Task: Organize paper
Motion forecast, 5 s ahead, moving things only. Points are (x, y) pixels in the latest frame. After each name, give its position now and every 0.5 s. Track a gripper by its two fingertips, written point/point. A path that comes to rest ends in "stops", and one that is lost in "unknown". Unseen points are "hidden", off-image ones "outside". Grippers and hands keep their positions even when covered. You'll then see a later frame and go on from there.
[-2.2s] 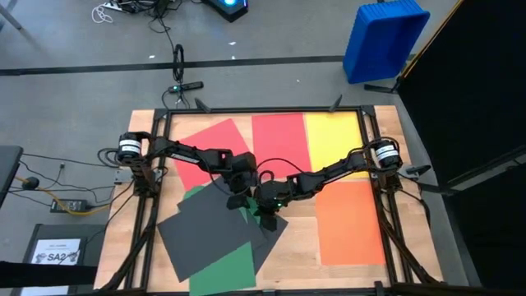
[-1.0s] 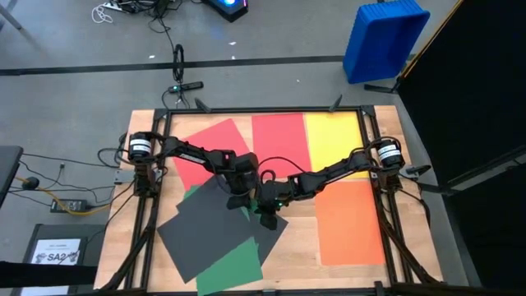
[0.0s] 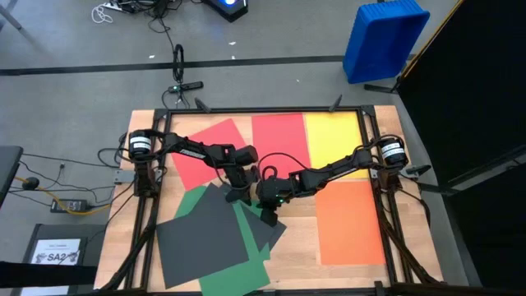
red paper sheet: (210, 154) (210, 154) (210, 154) (210, 154) (210, 154) (210, 154) (210, 154) (210, 154) (210, 154) (211, 148) (211, 143)
black paper sheet: (202, 243) (207, 242) (209, 242) (209, 242) (210, 242) (210, 242) (208, 243) (202, 245) (197, 247) (195, 229) (194, 215)
green paper sheet: (228, 247) (233, 246) (235, 246) (236, 246) (236, 246) (236, 246) (234, 246) (230, 248) (225, 249) (222, 229) (218, 212)
black paper sheet: (229, 228) (230, 226) (231, 225) (232, 225) (232, 224) (232, 224) (232, 225) (234, 225) (235, 226) (231, 216) (227, 206)
green paper sheet: (220, 224) (226, 222) (231, 220) (237, 218) (238, 217) (238, 217) (239, 218) (242, 219) (245, 220) (250, 221) (256, 225)
robot's left gripper: (251, 205)/(251, 205) (252, 196)/(252, 196) (257, 187)/(257, 187) (260, 179)/(260, 179) (255, 170)/(255, 170) (252, 203)/(252, 203) (236, 224)/(236, 224) (230, 228)/(230, 228) (212, 235)/(212, 235) (208, 219)/(208, 219) (204, 197)/(204, 197)
robot's right gripper: (257, 206)/(257, 206) (256, 193)/(256, 193) (260, 179)/(260, 179) (274, 165)/(274, 165) (283, 182)/(283, 182) (273, 193)/(273, 193) (272, 193)/(272, 193) (272, 197)/(272, 197) (283, 202)/(283, 202) (290, 207)/(290, 207) (292, 214)/(292, 214)

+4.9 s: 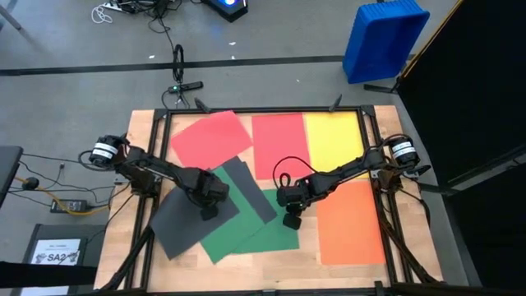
red paper sheet: (211, 143) (210, 141) (210, 139) (210, 139) (210, 139) (210, 139) (210, 139) (210, 139) (210, 139) (208, 148) (206, 154)
black paper sheet: (193, 215) (196, 214) (200, 214) (210, 215) stops
black paper sheet: (228, 207) (226, 203) (225, 199) (225, 199) (225, 199) (225, 199) (225, 199) (225, 199) (225, 199) (221, 199) (219, 200)
green paper sheet: (255, 222) (262, 236) (270, 249) (271, 246) (271, 240) (271, 239) (271, 239) (271, 239) (271, 239) (266, 236) (265, 229)
robot's left gripper: (205, 201)/(205, 201) (202, 189)/(202, 189) (200, 193)/(200, 193) (212, 184)/(212, 184) (233, 192)/(233, 192) (228, 197)/(228, 197) (217, 205)/(217, 205) (255, 228)/(255, 228) (247, 235)/(247, 235) (240, 245)/(240, 245) (244, 249)/(244, 249)
robot's right gripper: (291, 212)/(291, 212) (294, 221)/(294, 221) (298, 223)/(298, 223) (298, 219)/(298, 219) (288, 211)/(288, 211) (293, 231)/(293, 231) (298, 230)/(298, 230) (301, 244)/(301, 244) (306, 240)/(306, 240) (299, 225)/(299, 225) (303, 214)/(303, 214)

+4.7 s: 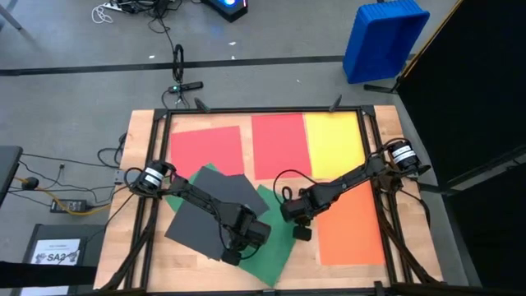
green paper sheet: (263, 234) (266, 226) (269, 222) (270, 221) (270, 222) (272, 224) (275, 224) (278, 223) stops
robot's left gripper: (241, 248)/(241, 248) (249, 254)/(249, 254) (257, 244)/(257, 244) (267, 204)/(267, 204) (268, 193)/(268, 193) (260, 196)/(260, 196) (255, 202)/(255, 202) (256, 203)/(256, 203) (257, 203)/(257, 203) (259, 202)/(259, 202) (264, 192)/(264, 192)
robot's right gripper: (300, 219)/(300, 219) (303, 210)/(303, 210) (301, 208)/(301, 208) (285, 229)/(285, 229) (281, 242)/(281, 242) (291, 245)/(291, 245) (296, 244)/(296, 244) (303, 240)/(303, 240) (307, 240)/(307, 240) (311, 234)/(311, 234) (301, 197)/(301, 197)

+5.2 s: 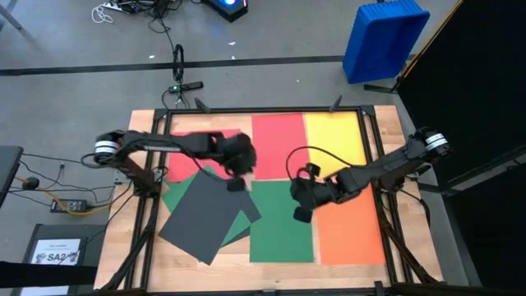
robot's left gripper: (253, 174)/(253, 174) (217, 144)/(217, 144) (204, 132)/(210, 139) (196, 134)/(205, 142) (199, 138)/(207, 143) (203, 136)/(209, 140) (206, 130)/(211, 134) (204, 126)/(209, 130) (192, 137)/(197, 140) (181, 153)/(188, 154) (179, 154)/(186, 155)
robot's right gripper: (292, 191)/(292, 191) (257, 157)/(258, 156) (255, 148)/(256, 142) (257, 147)/(259, 136) (258, 141)/(261, 132) (257, 144)/(259, 135) (250, 143)/(252, 135) (251, 144)/(253, 136) (252, 151)/(253, 143) (251, 154)/(251, 146) (248, 163)/(249, 153)

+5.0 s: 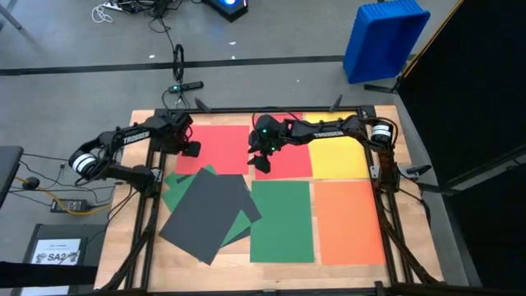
robot's left gripper: (179, 154)/(186, 155) (173, 155)/(181, 155) (176, 158)/(183, 158) (178, 159)/(185, 159) (185, 159)/(191, 160) (186, 159)/(192, 159) (194, 153)/(200, 153) (203, 147)/(208, 146) (209, 141)/(214, 142) (193, 124)/(199, 127) (185, 123)/(192, 123)
robot's right gripper: (248, 163)/(249, 153) (244, 173)/(245, 163) stops

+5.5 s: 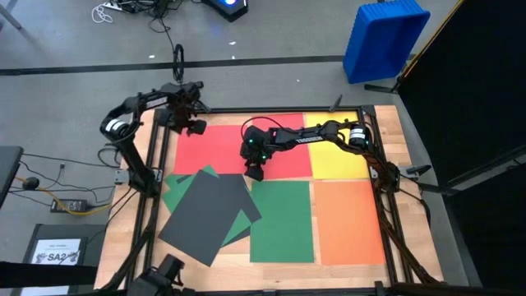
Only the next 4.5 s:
red paper sheet: (212, 150) (213, 149) (215, 147) stops
robot's left gripper: (182, 134)/(189, 136) (185, 135)/(193, 135) (197, 143)/(204, 144) (204, 140)/(211, 142) (207, 141)/(213, 142) stops
robot's right gripper: (245, 174)/(246, 166) (245, 175)/(246, 167) (247, 173)/(248, 164) (246, 171)/(247, 162) (240, 172)/(241, 164) (234, 164)/(235, 155) (234, 152)/(237, 142) (232, 146)/(235, 140) (233, 139)/(237, 134) (233, 138)/(236, 135)

